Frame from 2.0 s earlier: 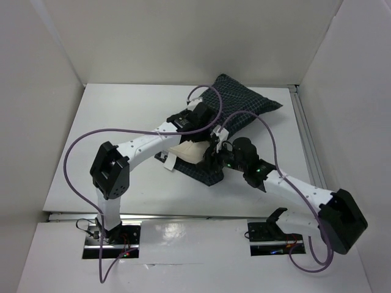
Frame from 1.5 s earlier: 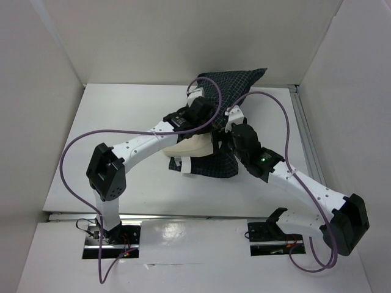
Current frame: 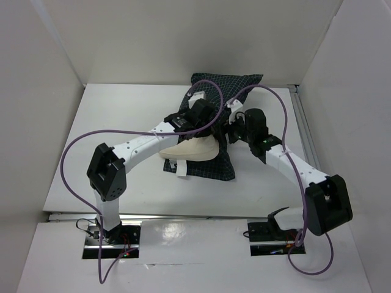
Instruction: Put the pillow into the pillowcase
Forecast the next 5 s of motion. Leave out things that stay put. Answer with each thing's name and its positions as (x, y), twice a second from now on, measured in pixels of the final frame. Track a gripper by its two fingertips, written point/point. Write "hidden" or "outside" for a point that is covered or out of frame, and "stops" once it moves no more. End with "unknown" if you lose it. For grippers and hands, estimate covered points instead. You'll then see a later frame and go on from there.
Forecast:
cream pillow: (205, 125) (208, 123) (221, 129) (230, 135) (230, 135) (231, 134) (226, 130) (216, 125) (208, 121) (211, 121) (213, 121)
dark checked pillowcase: (211, 123) (213, 123) (229, 129) (239, 136) (239, 136) (240, 135) (230, 134) (212, 129) (208, 116) (209, 118) (210, 121)
robot's left gripper: (209, 131)/(209, 131) (212, 129)/(212, 129) (213, 132)/(213, 132) (192, 142)/(212, 139) (169, 136)/(188, 130) (189, 142)/(196, 140) (199, 137)/(199, 137) (192, 136)/(192, 136) (199, 152)/(199, 152) (196, 146)/(196, 146) (201, 141)/(201, 141)
robot's right gripper: (214, 135)/(226, 127) (218, 130)/(218, 130) (214, 157)/(214, 157) (209, 164)/(220, 156) (206, 129)/(222, 125) (214, 129)/(214, 129) (199, 130)/(199, 130) (184, 126)/(184, 126) (184, 131)/(184, 131) (190, 133)/(200, 134) (202, 164)/(216, 156)

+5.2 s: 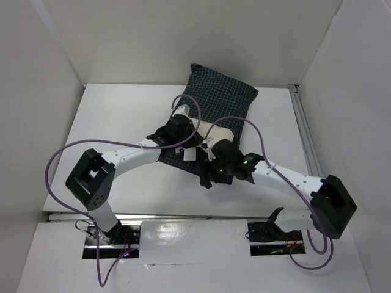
dark checked pillowcase: (210, 121) (210, 121) (210, 120) (212, 125) (213, 129) (215, 128) (218, 125) (218, 125) (218, 125) (214, 125) (208, 125)
robot's left gripper: (202, 139)/(202, 139) (200, 140)/(200, 140) (201, 138)/(201, 138) (212, 145)/(212, 145) (215, 140)/(215, 140) (186, 159)/(202, 156) (147, 156)/(166, 148) (138, 164)/(158, 156) (137, 164)/(156, 158) (135, 163)/(155, 157) (158, 152)/(172, 148)
robot's right gripper: (201, 182)/(216, 173) (197, 176)/(214, 166) (202, 169)/(202, 169) (198, 174)/(198, 174) (197, 184)/(197, 184) (188, 199)/(189, 188) (182, 164)/(194, 146) (190, 140)/(195, 123) (192, 148)/(195, 131) (190, 132)/(190, 131) (192, 101)/(192, 101)

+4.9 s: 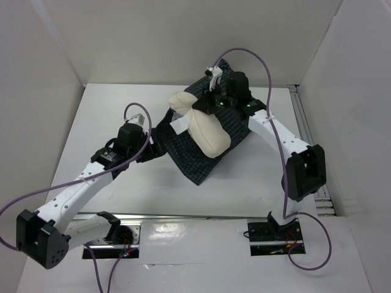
cream pillow: (215, 115) (215, 112) (216, 110) (217, 111) (220, 110) (216, 113) (188, 127) (163, 123) (159, 131) stops
dark checked pillowcase: (208, 125) (211, 127) (209, 126) (211, 123) (218, 118) (209, 124) (187, 126) (161, 124) (159, 119) stops
robot's left gripper: (152, 154)/(167, 149) (173, 145)/(184, 140) (193, 140)/(206, 133) (195, 139)/(208, 129) (206, 125)/(206, 125) (173, 131)/(173, 131) (151, 134)/(151, 134) (131, 137)/(131, 137) (129, 146)/(129, 146) stops
robot's right gripper: (194, 105)/(194, 105) (195, 94)/(195, 94) (194, 92)/(194, 92) (195, 94)/(195, 94) (199, 94)/(199, 94) (198, 99)/(199, 99) (174, 127)/(174, 127) (157, 124)/(157, 124) (156, 145)/(158, 138) (179, 126)/(187, 115) (172, 113)/(177, 109)

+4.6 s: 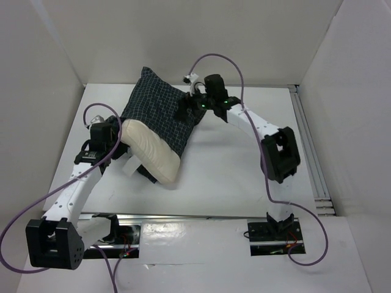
cream pillow: (157, 133) (156, 131) (181, 133) (196, 128) (201, 126) (194, 121) (180, 124) (167, 121) (163, 119) (162, 117) (167, 123)
dark checked pillowcase: (158, 118) (156, 118) (191, 124) (206, 121) (211, 119) (202, 119) (189, 121) (178, 119) (171, 118) (167, 118) (167, 119)
robot's left gripper: (127, 145)/(127, 145) (126, 144)/(126, 144) (146, 130)/(146, 130) (163, 124)/(163, 124) (165, 125)/(165, 125) (154, 125)/(154, 125) (143, 113)/(143, 113) (133, 114)/(133, 114) (133, 95)/(133, 95) (134, 111)/(134, 111) (150, 83)/(156, 84)
robot's right gripper: (174, 118)/(184, 107) (177, 113)/(177, 113) (213, 131)/(217, 130) (180, 118)/(193, 105) (162, 123)/(171, 111) (164, 113)/(164, 113) (165, 117)/(165, 117) (143, 116)/(143, 116) (144, 108)/(144, 108) (143, 118)/(143, 118) (138, 146)/(139, 143)

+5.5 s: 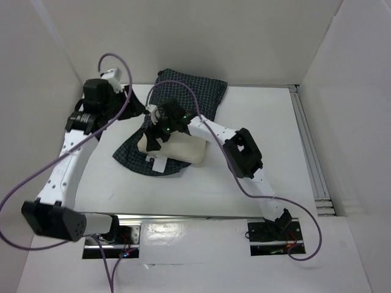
cream pillow: (180, 127) (187, 124) (188, 124) (188, 124) (188, 123) (184, 123) (188, 122) (190, 122) (199, 132) (232, 152) (250, 156)
dark checked pillowcase: (176, 121) (182, 121) (182, 121) (182, 121) (182, 120) (180, 119) (182, 121) (182, 122) (200, 132) (248, 159) (261, 170)
robot's left gripper: (133, 110)/(145, 107) (135, 153)/(141, 149) (153, 155)/(155, 153) (154, 153)/(160, 148) (159, 146)/(159, 146) (147, 133)/(147, 133) (137, 134)/(154, 126) (149, 145)/(165, 139) (174, 145)/(189, 140) (179, 121)/(193, 118) (148, 127)/(166, 123)
robot's right gripper: (148, 150)/(155, 139) (162, 154)/(168, 137) (162, 149)/(165, 135) (164, 137)/(164, 137) (165, 137)/(165, 136) (155, 134)/(155, 134) (160, 138)/(167, 125) (194, 104)/(209, 98) (195, 133)/(208, 126) (178, 178)/(188, 163) (187, 133)/(205, 121)

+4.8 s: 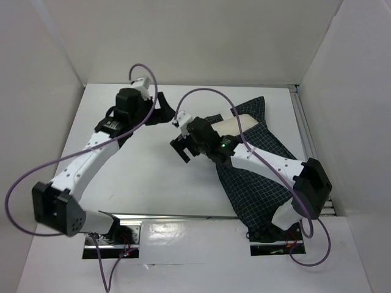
cream pillow: (250, 156) (250, 156) (250, 156) (248, 156) (248, 154) (248, 153) (248, 153) (248, 156) (238, 156) (231, 157) (231, 160)
dark checked pillowcase: (261, 170) (261, 170) (257, 170) (254, 171) (254, 172) (254, 172) (254, 172) (253, 174) (244, 168) (238, 165) (238, 167)
robot's left gripper: (158, 115)/(175, 113) (151, 135)/(169, 131) (159, 129)/(176, 126) (188, 130)/(200, 130) (195, 148)/(205, 147) (199, 135)/(209, 134) (209, 134)/(219, 135) (203, 130)/(203, 130) (191, 126)/(191, 126) (181, 124)/(183, 124) (174, 118)/(190, 119)
robot's right gripper: (181, 152)/(196, 136) (201, 137)/(217, 127) (212, 136)/(213, 135) (214, 133)/(215, 132) (220, 132)/(221, 130) (218, 134)/(220, 133) (218, 134)/(219, 133) (220, 131)/(222, 130) (203, 139)/(205, 138) (184, 141)/(196, 136) (195, 124)/(213, 119)

